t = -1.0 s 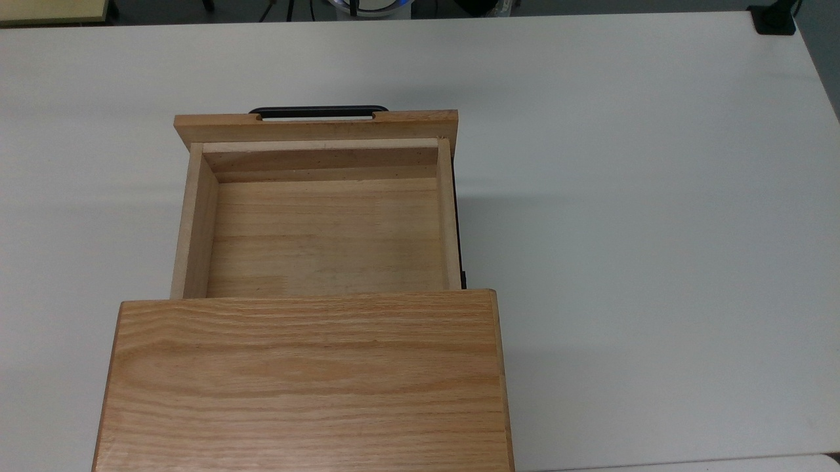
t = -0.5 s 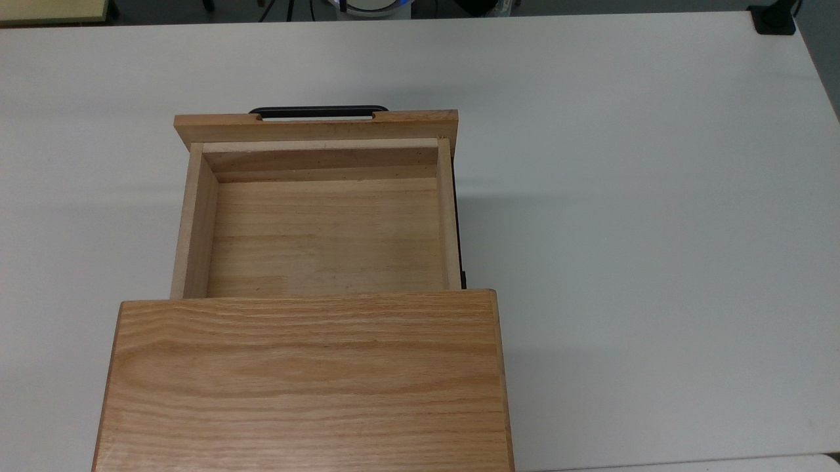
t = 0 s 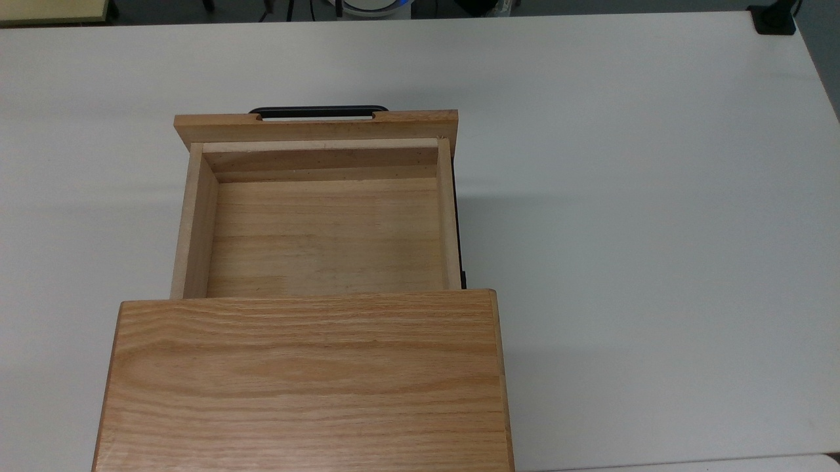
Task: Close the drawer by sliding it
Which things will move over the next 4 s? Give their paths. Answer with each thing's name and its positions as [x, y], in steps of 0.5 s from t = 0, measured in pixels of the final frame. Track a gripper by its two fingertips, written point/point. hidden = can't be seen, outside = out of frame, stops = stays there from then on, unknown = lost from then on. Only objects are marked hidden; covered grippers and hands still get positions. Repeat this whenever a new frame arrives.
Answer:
wooden drawer with black handle: [318, 226] [318, 226] [317, 239] [314, 308] [312, 384] [314, 407] stops
gripper: [276, 10]/[340, 13] [317, 53]/[320, 53] [342, 115]/[343, 115] [339, 196]/[340, 196] [346, 269]/[347, 269] [360, 293]/[361, 293] [352, 195]/[363, 194] [311, 17]/[381, 10] [299, 3]/[374, 5]

